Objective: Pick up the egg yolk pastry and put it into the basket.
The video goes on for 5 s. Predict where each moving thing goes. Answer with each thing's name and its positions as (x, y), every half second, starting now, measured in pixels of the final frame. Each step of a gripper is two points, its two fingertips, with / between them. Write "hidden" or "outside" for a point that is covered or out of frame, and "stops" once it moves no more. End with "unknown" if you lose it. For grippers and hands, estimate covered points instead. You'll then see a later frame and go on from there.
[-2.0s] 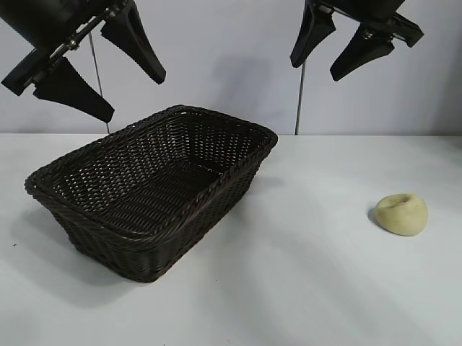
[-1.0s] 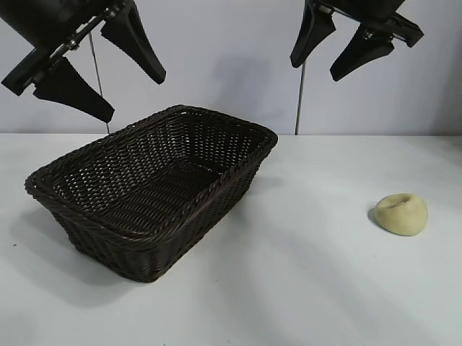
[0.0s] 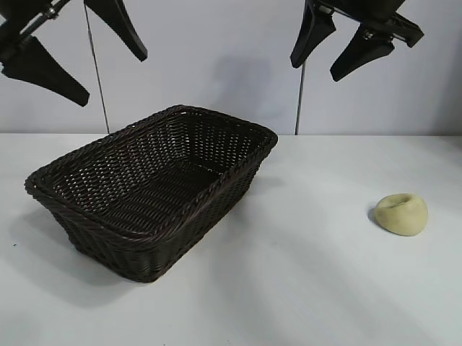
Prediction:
dark woven basket: (152, 190) (152, 190) (152, 190) (152, 190) (152, 190) (157, 191) (179, 192) (187, 181) (178, 158) (196, 177) (207, 186)
robot's left gripper: (104, 100)/(143, 71) (24, 126)/(73, 95) (16, 188)/(63, 153) (21, 215)/(67, 180) (52, 244)/(93, 211) (76, 254)/(109, 226) (89, 246)/(96, 240) (95, 219)/(103, 214) (71, 178)/(79, 174) (92, 184)/(100, 181) (122, 173)/(128, 170)

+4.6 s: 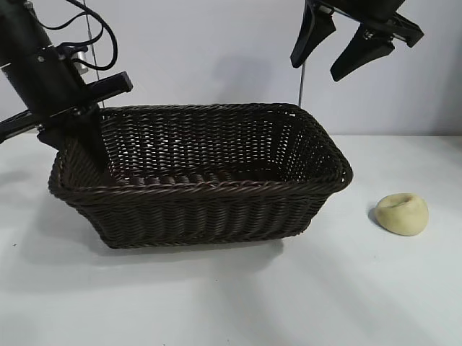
dark woven basket: (201, 176) (210, 191) (216, 199) stops
robot's left gripper: (102, 178)/(109, 176) (127, 179)/(133, 177) (134, 195)/(140, 194) (127, 192)/(158, 182) (97, 113)/(134, 102) (86, 69)/(126, 48) (119, 113)/(158, 87) stops
robot's right gripper: (297, 71)/(324, 81) (297, 71)/(324, 81) (297, 71)/(324, 81) (297, 71)/(324, 81) (297, 71)/(324, 81) (297, 71)/(324, 81) (297, 71)/(324, 81) (297, 71)/(324, 81) (334, 82)/(362, 92) (416, 100)/(448, 107) (412, 179)/(449, 188)

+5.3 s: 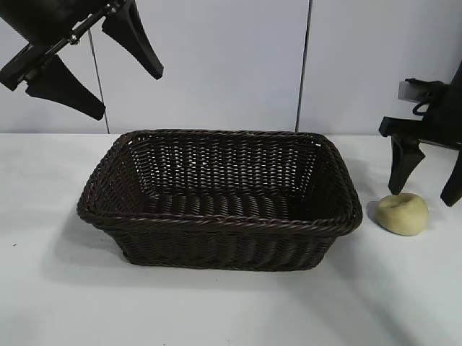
pale yellow egg yolk pastry: (401, 214) (400, 200) (397, 172) (396, 103) (285, 110) (249, 159) (238, 188) (239, 200) stops
robot's right gripper: (403, 199)/(440, 207) (398, 224)/(421, 230) (394, 192)/(405, 196) (391, 108)/(402, 111) (283, 117)/(293, 120) (241, 160)/(252, 162) (229, 184)/(242, 187) (215, 151)/(246, 161) (253, 96)/(286, 105) (309, 66)/(341, 77) (323, 101)/(357, 110)

